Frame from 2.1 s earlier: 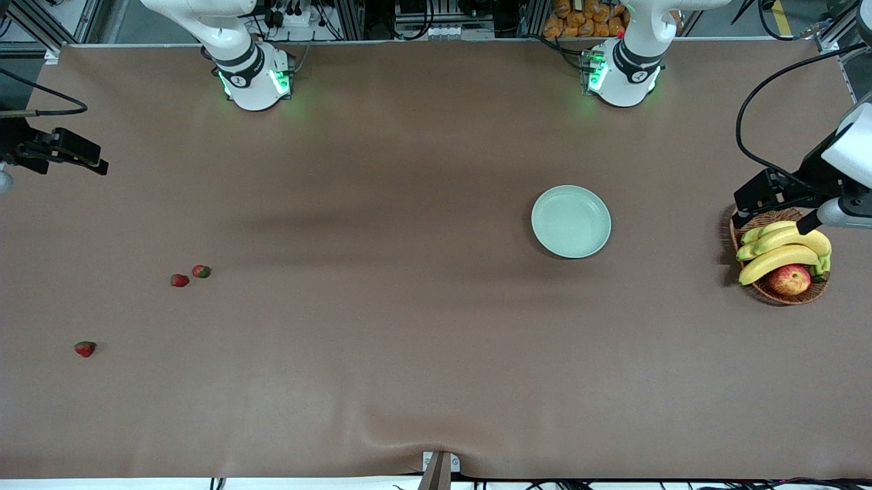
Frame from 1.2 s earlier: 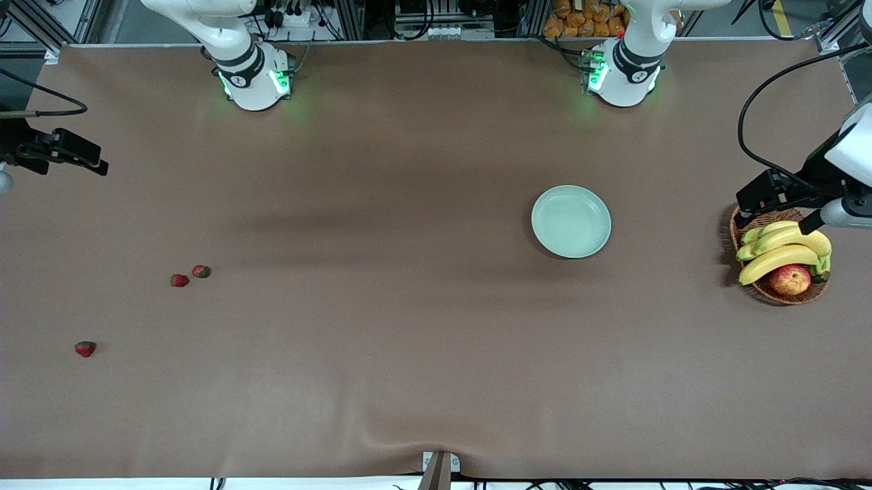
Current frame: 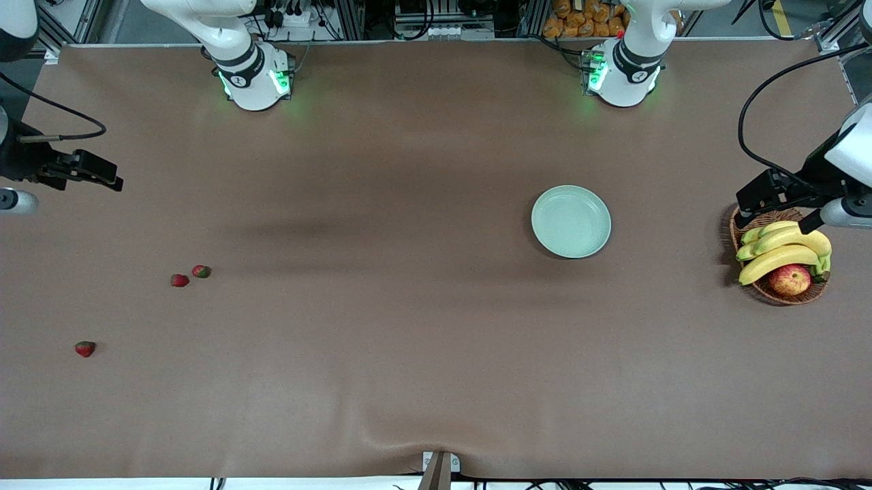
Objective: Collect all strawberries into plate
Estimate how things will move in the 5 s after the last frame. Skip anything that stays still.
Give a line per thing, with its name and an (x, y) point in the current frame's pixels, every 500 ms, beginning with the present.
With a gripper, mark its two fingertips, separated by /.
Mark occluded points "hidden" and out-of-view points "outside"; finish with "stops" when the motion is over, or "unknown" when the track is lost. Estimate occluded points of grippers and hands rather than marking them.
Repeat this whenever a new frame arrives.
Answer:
red strawberry: (202, 271) (202, 271) (202, 271) (202, 271) (202, 271) (202, 271) (202, 271) (203, 274) (241, 279) (320, 281) hidden
robot's right gripper: (68, 185)/(120, 186) (96, 222)/(140, 226) (127, 248)/(163, 256) (157, 258)/(189, 270) (174, 261)/(203, 277) (187, 263)/(214, 278) (191, 266)/(213, 277) (197, 271)/(208, 277) (224, 277)/(237, 284) (309, 279)/(322, 285) (386, 292)/(398, 299)

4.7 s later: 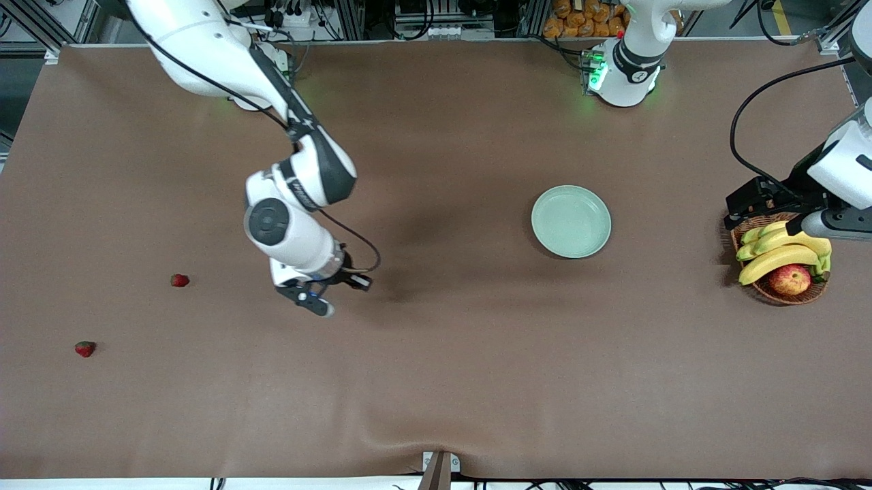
red strawberry: (362, 280) hidden hidden hidden (443, 276) (443, 276) (443, 276) (443, 276) hidden hidden hidden
robot's left gripper: (729, 226)/(786, 231) (725, 227)/(781, 232) (705, 233)/(759, 238) (659, 234)/(709, 242) (599, 251)/(645, 255) (529, 256)/(574, 259) (482, 271)/(523, 273) (440, 270)/(478, 275) (426, 271)/(461, 278) stops
robot's right gripper: (352, 280)/(365, 287) (406, 302)/(418, 309) (431, 293)/(444, 300) (420, 289)/(451, 302) (357, 297)/(389, 317) (256, 298)/(292, 317) (169, 271)/(204, 289) (139, 261)/(172, 275) (135, 260)/(166, 273) (148, 267)/(177, 281) (162, 271)/(189, 285)

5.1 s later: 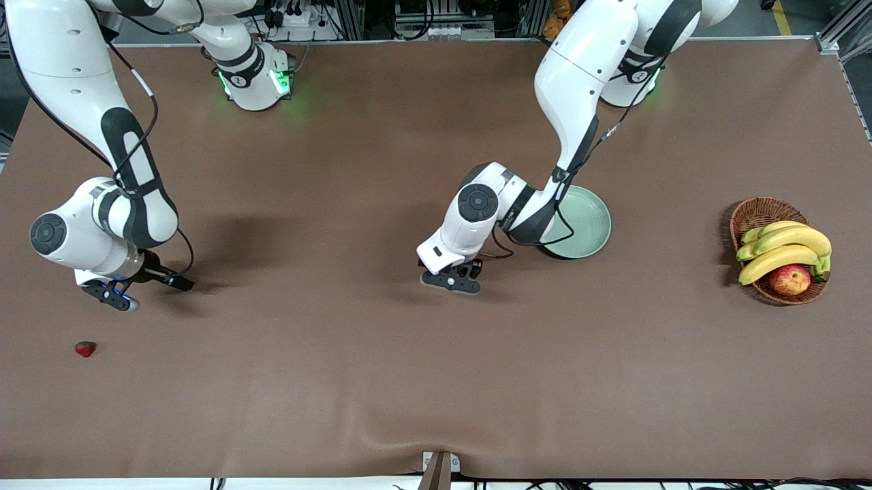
red strawberry: (180, 280) (180, 280) (180, 280) (188, 281) (225, 282) (299, 282) (373, 282) (426, 279) (456, 270) (455, 280) (455, 282)
robot's left gripper: (429, 271)/(458, 277) (432, 271)/(457, 276) (437, 273)/(450, 276) (447, 275)/(460, 277) (491, 265)/(504, 266) (547, 246)/(561, 246) (566, 239)/(579, 238) (563, 238)/(584, 238) (553, 243)/(590, 243) (537, 249)/(575, 251) (519, 266)/(559, 269)
robot's right gripper: (162, 271)/(189, 285) (171, 274)/(188, 283) (177, 277)/(187, 283) (177, 278)/(187, 283) (219, 283)/(230, 286) (281, 288)/(293, 288) (377, 284)/(390, 284) (417, 279)/(429, 281) (447, 269)/(459, 271) (437, 271)/(465, 276) (390, 282)/(426, 292)

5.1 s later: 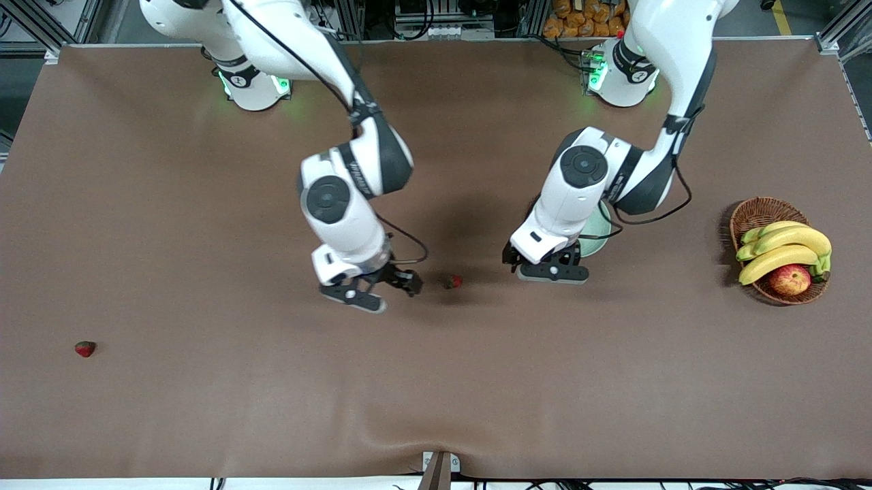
robot's left gripper: (514, 270)/(553, 273) (469, 284)/(508, 285) (446, 286)/(482, 289) (444, 288)/(478, 291) (441, 284)/(470, 287) (444, 286)/(467, 288) (445, 285)/(464, 288) (448, 286)/(462, 287) (451, 289)/(463, 290) (488, 285)/(501, 286) (533, 256)/(546, 256)
robot's right gripper: (376, 281)/(412, 292) (288, 277)/(321, 296) (194, 283)/(229, 297) (94, 286)/(130, 295) (62, 314)/(99, 319) (59, 343)/(98, 344) (62, 350)/(100, 351) (80, 353)/(94, 354) (99, 341)/(109, 342) (123, 337)/(133, 336) (204, 342)/(215, 343)

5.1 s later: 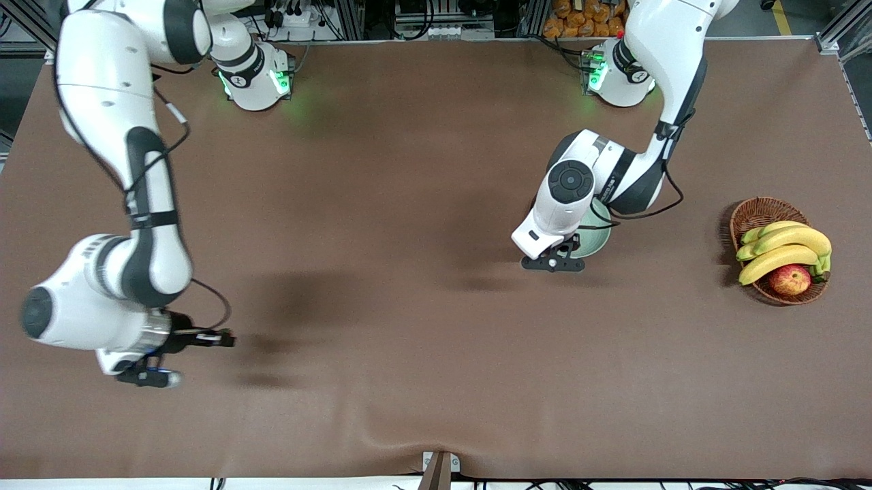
robot's left gripper: (536, 250)/(548, 250) (543, 232)/(555, 233) (534, 232)/(567, 233) (548, 250)/(589, 250) (525, 272)/(567, 274) (465, 286)/(504, 291) (434, 293)/(472, 300) (413, 289)/(447, 296) (411, 283)/(439, 290) (418, 289)/(437, 294) (426, 291)/(437, 294)
robot's right gripper: (225, 340)/(236, 341) (347, 311)/(359, 314) (410, 287)/(421, 291) (417, 285)/(434, 291) (370, 293)/(404, 308) (263, 296)/(301, 309) (156, 269)/(199, 277) (75, 215)/(127, 214) (54, 177)/(111, 176) (48, 174)/(105, 172) (30, 168)/(87, 170)

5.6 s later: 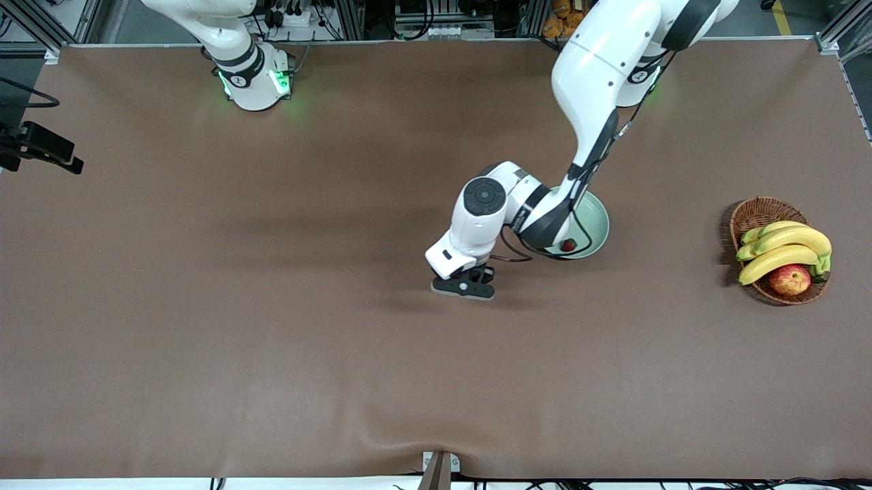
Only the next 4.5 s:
robot's left gripper: (451, 285)/(463, 287) (503, 256)/(516, 257) (562, 236)/(574, 237) (566, 233)/(592, 235) (559, 254)/(599, 257) (591, 282)/(635, 284) (614, 293)/(660, 297) (666, 278)/(718, 283) (679, 258)/(734, 263) (686, 239)/(742, 244)
robot's right gripper: (22, 166)/(80, 169) (24, 167)/(82, 169) (26, 167)/(84, 168) (26, 167)/(84, 168) (27, 166)/(84, 168) (34, 162)/(91, 163) (42, 161)/(98, 161) stops

